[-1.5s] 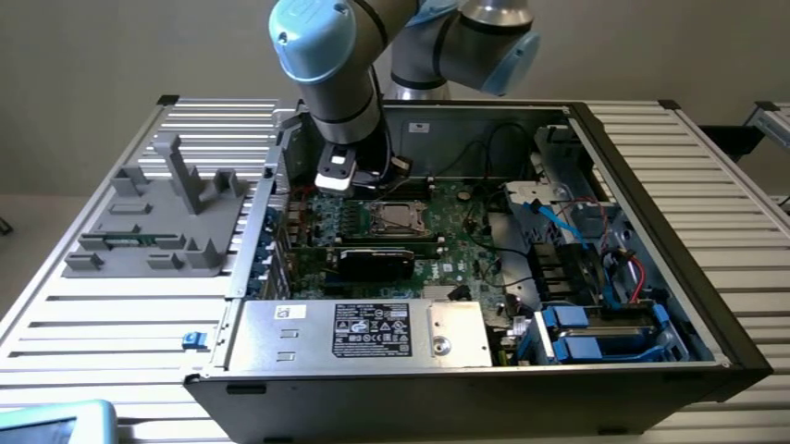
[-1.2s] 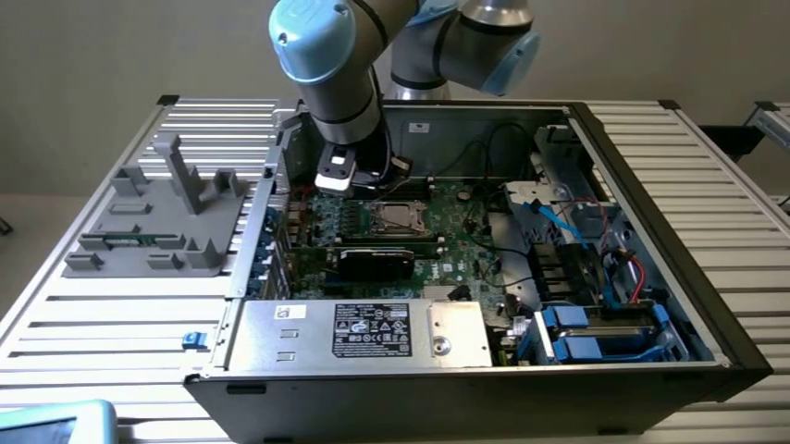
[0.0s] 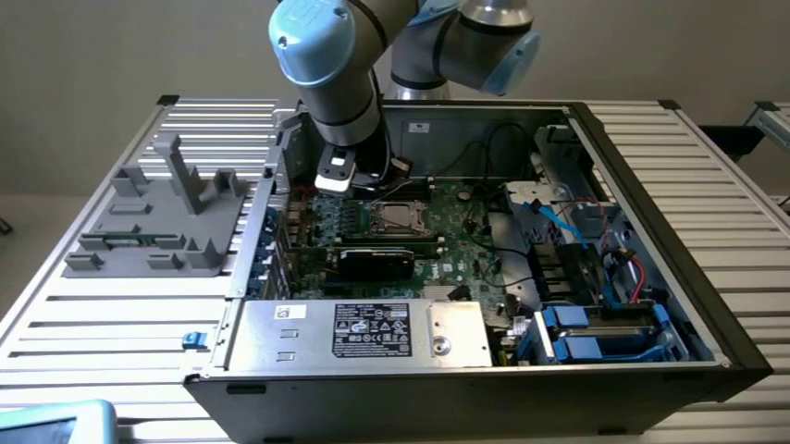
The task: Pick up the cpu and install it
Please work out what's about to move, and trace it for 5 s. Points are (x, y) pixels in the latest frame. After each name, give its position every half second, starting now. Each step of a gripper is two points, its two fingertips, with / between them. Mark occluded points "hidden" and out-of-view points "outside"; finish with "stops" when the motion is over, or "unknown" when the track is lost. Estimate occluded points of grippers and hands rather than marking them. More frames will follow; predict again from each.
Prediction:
gripper: (379, 192)/(379, 193) (379, 192)/(380, 192) (381, 193)/(382, 193) (383, 194)/(383, 194) (384, 195)/(385, 195) (386, 196)/(387, 196) (388, 197)/(389, 197) stops

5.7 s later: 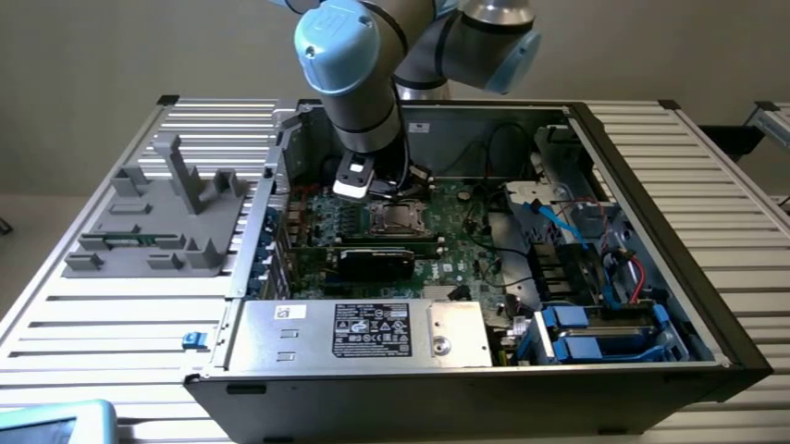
metal CPU socket lever: (399, 200) (398, 198) (393, 194) (386, 189) (385, 189) (385, 189) (386, 189) (388, 190) stops
gripper: (396, 199)/(397, 199) (395, 197)/(396, 197) (388, 193)/(388, 194) (376, 193)/(377, 193) (373, 193)/(374, 193) (374, 193)/(375, 193) (375, 193)/(375, 193) (375, 193)/(376, 193) (377, 193)/(377, 193) stops

